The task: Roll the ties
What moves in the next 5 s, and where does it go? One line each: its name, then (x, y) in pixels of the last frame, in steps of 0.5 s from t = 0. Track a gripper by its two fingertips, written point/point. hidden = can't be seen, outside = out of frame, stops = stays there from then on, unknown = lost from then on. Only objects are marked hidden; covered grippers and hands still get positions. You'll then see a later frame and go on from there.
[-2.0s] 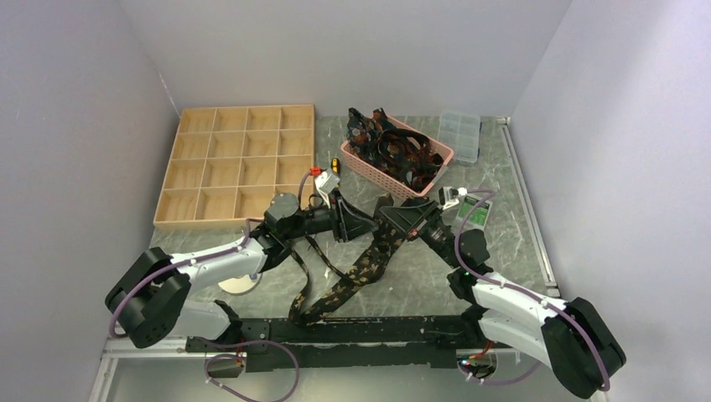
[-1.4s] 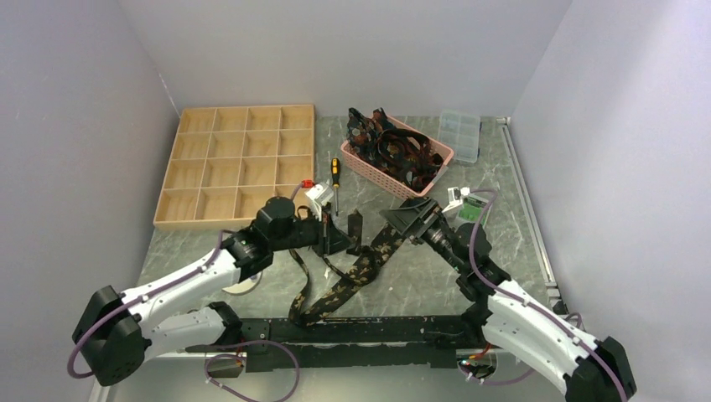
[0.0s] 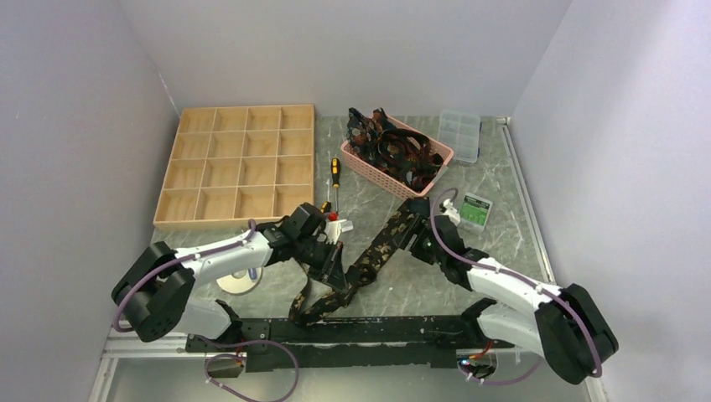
dark floral tie: (362, 264) (365, 264) (378, 263) (389, 265) (388, 267) (389, 267) (389, 266) (388, 266) (388, 265) (375, 264) (371, 264)
robot's left gripper: (347, 291)/(347, 291) (346, 293)/(346, 293) (358, 277)/(358, 277) (332, 221)/(332, 221) (364, 274)/(364, 274) (396, 276)/(396, 276) (393, 279)/(393, 279) (395, 270)/(395, 270) (398, 264)/(399, 264) (382, 263)/(390, 266) (376, 256)/(383, 260)
robot's right gripper: (395, 238)/(413, 248) (406, 227)/(407, 227) (440, 225)/(441, 226) (459, 215)/(459, 215) (453, 222)/(453, 222) (449, 233)/(449, 233) (445, 230)/(445, 230) (440, 232)/(441, 232) (433, 233)/(443, 239) (419, 240)/(428, 244) (411, 240)/(416, 243)

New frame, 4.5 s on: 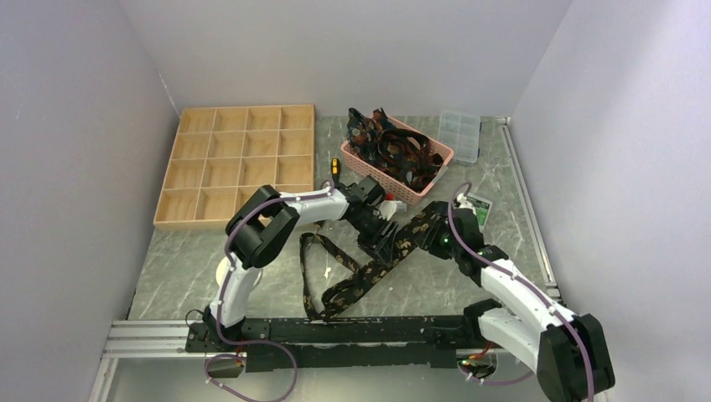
dark floral tie: (373, 264) (371, 264) (369, 265) (367, 265) (368, 264) (377, 259) (383, 254) stops
robot's left gripper: (381, 263)/(391, 266) (378, 255)/(383, 258) (390, 265)/(390, 265) (393, 262)/(393, 262) (394, 261)/(394, 261) (364, 253)/(375, 259) (311, 235)/(338, 244) (278, 260)/(310, 260) (288, 266)/(313, 268) (293, 262)/(293, 262) (291, 236)/(292, 236)
robot's right gripper: (417, 240)/(426, 244) (411, 240)/(416, 242) (406, 239)/(410, 241) (399, 240)/(408, 244) (399, 243)/(399, 243) (438, 225)/(438, 225) (473, 207)/(473, 208) (471, 197)/(484, 210) (408, 214)/(435, 223) (409, 227)/(432, 236) (424, 216)/(444, 229)

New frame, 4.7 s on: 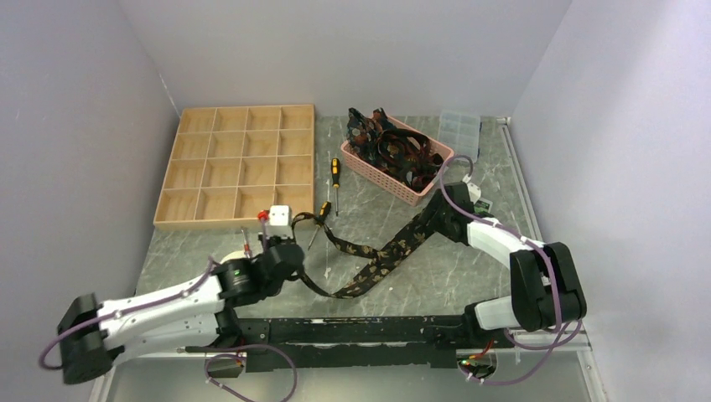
dark floral tie: (384, 251) (384, 251) (389, 248) (388, 249) (391, 243) (411, 233) (416, 232) (414, 233) (410, 236) stops
small green-labelled box: (479, 210) hidden (489, 213) (496, 212) hidden (499, 219) stops
robot's left gripper: (292, 237)/(292, 237) (297, 239)/(297, 239) (295, 242)/(295, 242) (306, 247)/(307, 247) (302, 247)/(302, 247) (319, 249)/(320, 250) (311, 250)/(317, 254) (297, 247)/(310, 252) (279, 254)/(306, 258) (280, 269)/(306, 269) (302, 279)/(324, 282)
robot's right gripper: (423, 218)/(443, 231) (426, 214)/(442, 224) (457, 202)/(464, 211) (424, 201)/(437, 209) (439, 202)/(447, 209) (473, 198)/(479, 206) (412, 184)/(426, 192) (387, 246)/(396, 247) (372, 256)/(385, 257) (364, 232)/(387, 232) (372, 239)/(394, 236)

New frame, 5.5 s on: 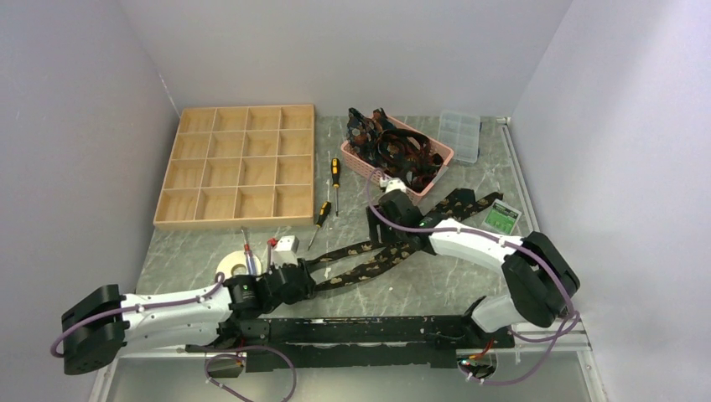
robot's left gripper: (304, 283)/(314, 282) (294, 286)/(303, 285) (301, 284)/(305, 284) (313, 249)/(313, 249) (294, 234)/(308, 237) (279, 247)/(298, 250) (281, 249)/(298, 251) (282, 255)/(299, 256) (285, 256)/(301, 257) (282, 250)/(302, 254) (300, 237)/(325, 245)
robot's right gripper: (370, 235)/(392, 231) (355, 256)/(375, 244) (366, 244)/(367, 244) (378, 233)/(378, 233) (373, 263)/(374, 263) (369, 268)/(397, 255) (438, 209)/(461, 220) (439, 196)/(456, 205) (458, 199)/(459, 199) (467, 193)/(479, 203) (422, 190)/(440, 200)

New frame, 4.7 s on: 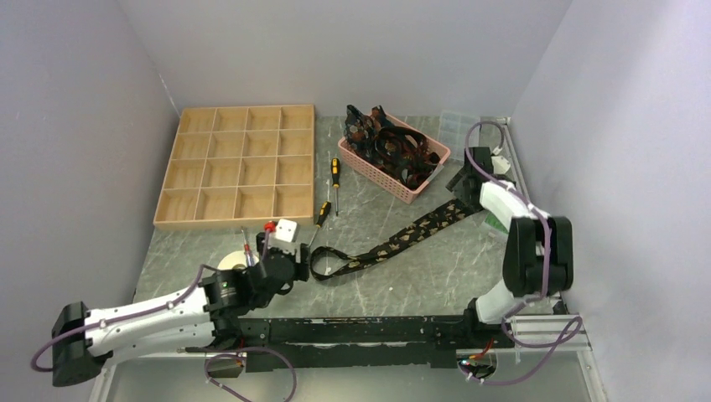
robot's left gripper: (283, 246)/(310, 253) (315, 241)/(336, 250) (321, 242)/(337, 258) (333, 243)/(333, 243) (319, 266)/(319, 266) (302, 269)/(302, 269) (296, 265)/(320, 268) (293, 256)/(329, 263) (287, 134)/(323, 132) (282, 230)/(306, 225) (297, 271)/(315, 271)
robot's right gripper: (453, 191)/(468, 204) (414, 193)/(433, 201) (418, 198)/(436, 205) (421, 207)/(439, 213) (414, 225)/(431, 230) (411, 227)/(429, 233) (411, 227)/(429, 233) (408, 222)/(426, 227) (388, 225)/(405, 225) (364, 268)/(376, 264) (354, 261)/(364, 259)

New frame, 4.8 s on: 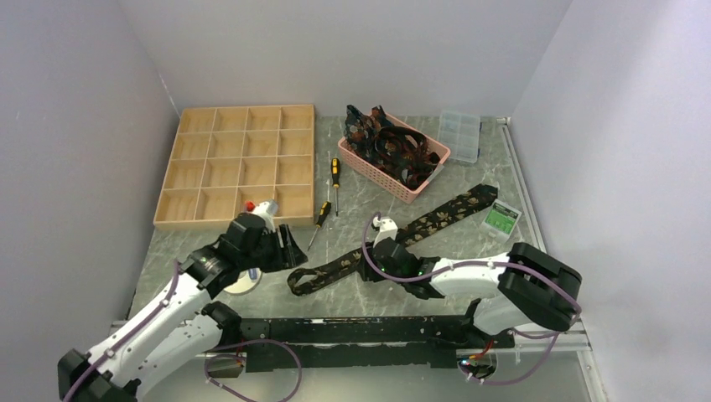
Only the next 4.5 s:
robot's left gripper: (290, 261)/(307, 258) (300, 270)/(318, 272) (314, 286)/(328, 289) (323, 294)/(331, 295) (315, 271)/(322, 271) (312, 250)/(321, 252) (311, 246)/(328, 248) (320, 259)/(332, 262) (316, 278)/(326, 282) (318, 274)/(328, 279)
robot's right gripper: (357, 267)/(366, 264) (356, 256)/(370, 252) (356, 226)/(372, 224) (362, 240)/(374, 238) (377, 253)/(389, 251) (382, 245)/(399, 243) (365, 276)/(375, 272) (388, 256)/(410, 258) (438, 228)/(457, 245) (449, 206)/(453, 212)

